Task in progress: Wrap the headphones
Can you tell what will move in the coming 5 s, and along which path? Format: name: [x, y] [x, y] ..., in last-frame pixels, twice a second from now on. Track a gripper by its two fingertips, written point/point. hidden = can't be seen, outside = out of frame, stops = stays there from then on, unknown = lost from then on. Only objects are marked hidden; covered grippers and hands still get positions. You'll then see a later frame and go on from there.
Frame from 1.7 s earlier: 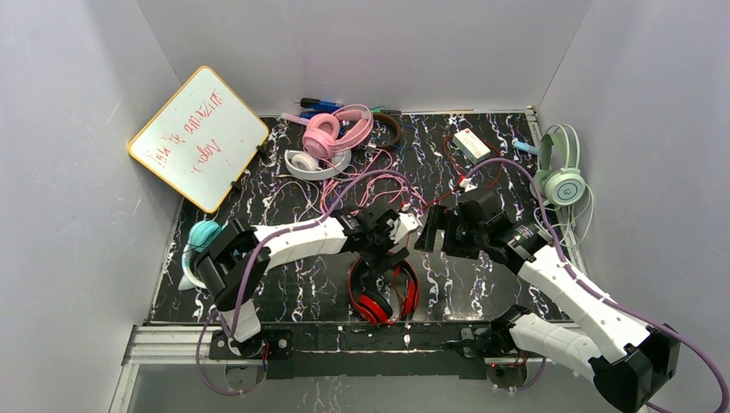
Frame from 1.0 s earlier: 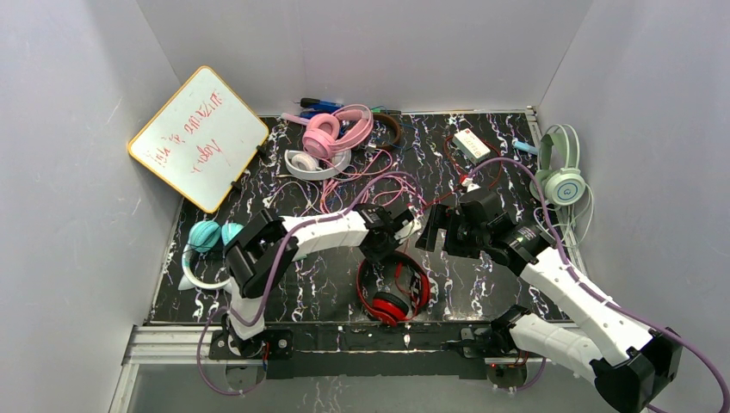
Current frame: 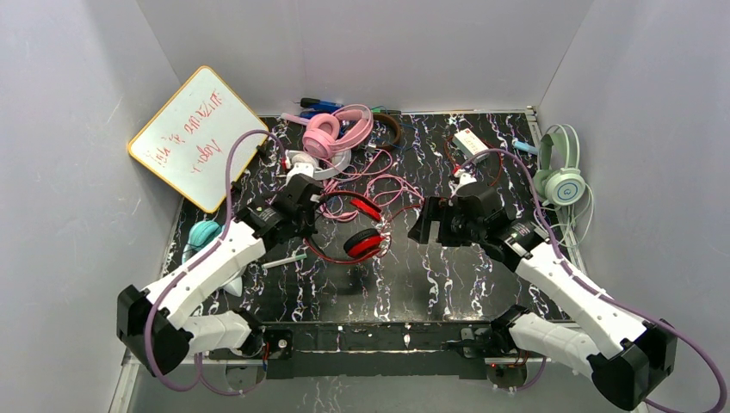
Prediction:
red and black headphones: [347, 227] [344, 195] [348, 169] [347, 160] [347, 162] [348, 166] [346, 174] [346, 193] [362, 202] [373, 207] [375, 210]
small white box: [471, 144] [471, 144] [471, 144] [469, 154] [469, 157] stops
robot's left gripper: [307, 223]/[308, 223] [301, 192]/[302, 192] [312, 173]/[312, 173] [309, 157]/[309, 157] [304, 155]/[304, 155] [308, 156]/[308, 156] [308, 170]/[308, 170] [304, 186]/[305, 186] [324, 192]/[324, 192] [340, 197]/[341, 197] [340, 197]/[340, 197]
robot's right gripper: [409, 233]/[438, 236] [398, 224]/[423, 220] [398, 231]/[418, 215] [402, 221]/[424, 199] [410, 215]/[435, 192] [404, 203]/[428, 182] [420, 167]/[421, 167] [413, 128]/[413, 128] [362, 147]/[362, 147] [366, 137]/[366, 137] [365, 141]/[365, 141]

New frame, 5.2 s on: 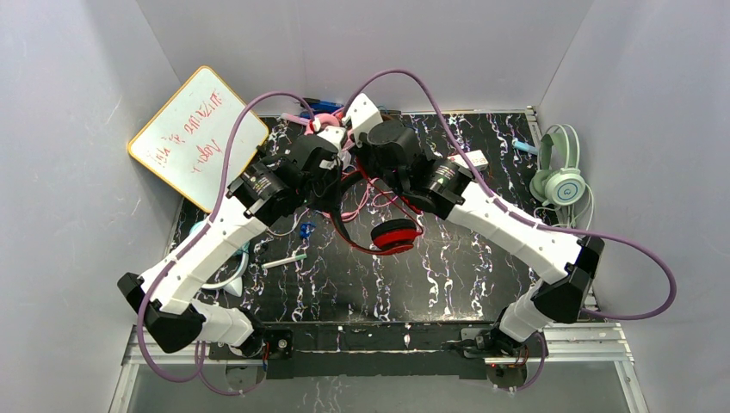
red and black headphones: [375, 211] [378, 218] [378, 226] [379, 221] [379, 204] [385, 187] [396, 170] [393, 149] [370, 128] [355, 131] [352, 131]
robot's left gripper: [341, 199]/[341, 199] [344, 206]/[345, 206] [345, 214]/[346, 214] [342, 210]/[343, 210] [345, 191]/[346, 191] [350, 179]/[350, 179] [364, 168]/[365, 168] [360, 141]/[361, 140] [339, 139]/[339, 138] [312, 152]/[313, 151] [315, 137]/[315, 137]
robot's right gripper: [365, 148]/[365, 148] [371, 149]/[372, 148] [375, 170]/[379, 168] [382, 183]/[386, 180] [377, 190]/[391, 176] [375, 191]/[385, 178] [373, 214]/[374, 213] [373, 254]/[373, 251] [367, 272]/[366, 269] [361, 255]/[361, 253] [367, 270]/[367, 270]

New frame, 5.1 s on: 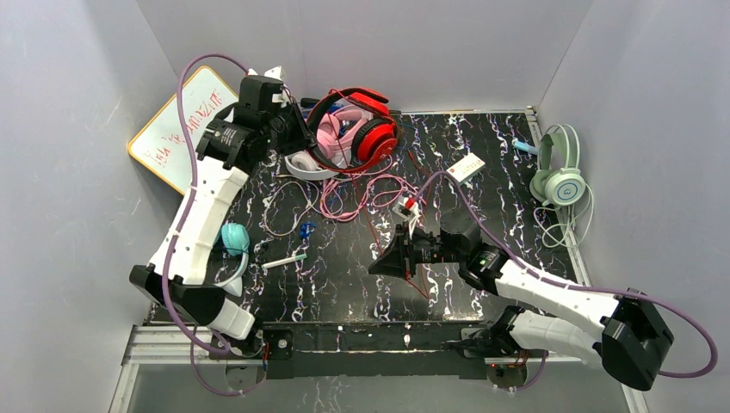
red and black headphones: [352, 130] [342, 137] [324, 158] [332, 185] [340, 210] [346, 223] [357, 229] [373, 219] [382, 197] [367, 168] [351, 150]
robot's left gripper: [314, 139]/[314, 139] [304, 144]/[304, 144] [284, 168]/[285, 168] [285, 185]/[285, 185] [301, 198]/[301, 198] [312, 207]/[313, 207] [324, 216]/[324, 216] [343, 203]/[344, 203] [352, 180]/[353, 180] [338, 162]/[338, 162] [298, 152]/[299, 152]
robot's right gripper: [368, 270]/[368, 270] [371, 273]/[371, 273] [359, 257]/[359, 257] [338, 235]/[338, 235] [344, 210]/[344, 210] [367, 192]/[368, 191] [389, 188]/[390, 187] [379, 194]/[379, 194] [369, 202]/[370, 201] [363, 214]/[365, 212] [353, 263]/[353, 263]

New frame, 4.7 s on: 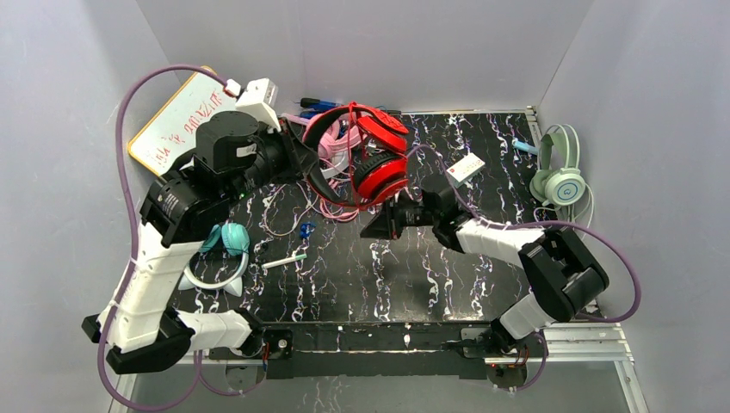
red and black headphones: [355, 155] [348, 145] [327, 167] [313, 204] [319, 215] [326, 226] [335, 235] [347, 239] [363, 230] [374, 206] [374, 190]
robot's left gripper: [316, 154]/[317, 154] [299, 147]/[300, 147] [283, 169]/[284, 169] [275, 202]/[276, 202] [278, 208]/[279, 208] [293, 211]/[294, 212] [299, 217]/[299, 217] [315, 222]/[316, 222] [332, 216]/[332, 216] [345, 199]/[346, 199] [342, 187]/[343, 187]
robot's right gripper: [360, 234]/[361, 232] [344, 281]/[344, 280] [332, 279]/[332, 279] [321, 257]/[321, 257] [343, 235]/[344, 235] [357, 215]/[358, 214] [368, 202]/[369, 201] [380, 194]/[380, 194] [381, 210]/[381, 209] [375, 218]/[376, 218] [372, 231]/[373, 230]

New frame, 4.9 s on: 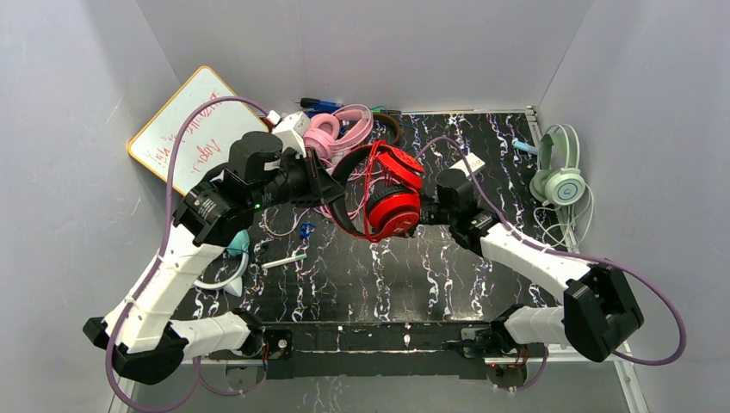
red and black headphones: [375, 192] [366, 176] [354, 171] [344, 178] [341, 197] [349, 220] [358, 235] [362, 240] stops
robot's left gripper: [343, 188]/[344, 188] [333, 181]/[334, 181] [320, 185]/[320, 184] [303, 189]/[304, 189] [303, 206]/[304, 205] [319, 236]/[320, 235] [330, 243]/[331, 242] [332, 247]/[332, 247] stops
robot's right gripper: [372, 228]/[373, 228] [369, 251]/[370, 251] [360, 272]/[360, 272] [357, 277]/[357, 277] [343, 265]/[344, 265] [342, 257]/[343, 257] [342, 255]/[347, 254] [336, 256]/[354, 254] [331, 255]/[355, 252] [342, 247]/[355, 245] [345, 244]/[354, 242]

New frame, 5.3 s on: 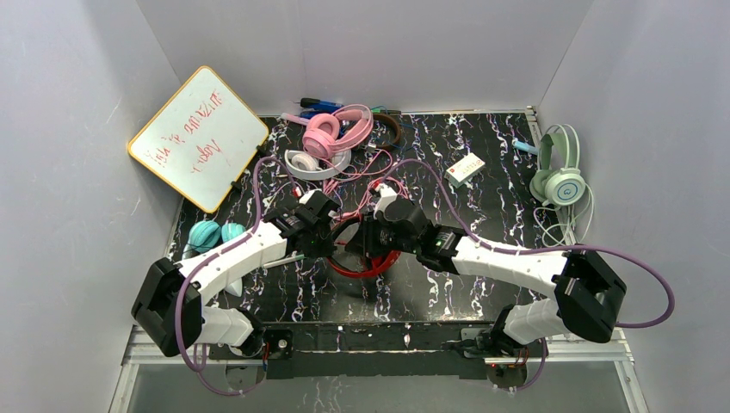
red and black headphones: [364, 245] [364, 242] [364, 240] [363, 240] [363, 247] [363, 257] [364, 266] stops
robot's left gripper: [331, 252]/[331, 252] [332, 247]/[332, 247] [332, 248]/[332, 247] [330, 248]/[331, 247] [328, 247]/[328, 247] [330, 254]/[331, 254] [330, 268]/[331, 268] [322, 259]/[338, 256] [303, 235]/[326, 227] [296, 187]/[323, 169] [329, 137]/[357, 131]
robot's right gripper: [346, 247]/[350, 246] [344, 251]/[348, 249] [349, 249]/[354, 248] [355, 243]/[360, 241] [362, 239]/[369, 237] [387, 231]/[396, 228] [398, 229]/[407, 227] [401, 232]/[410, 230] [399, 236]/[412, 234] [387, 236]/[417, 231] [394, 220]/[425, 218]

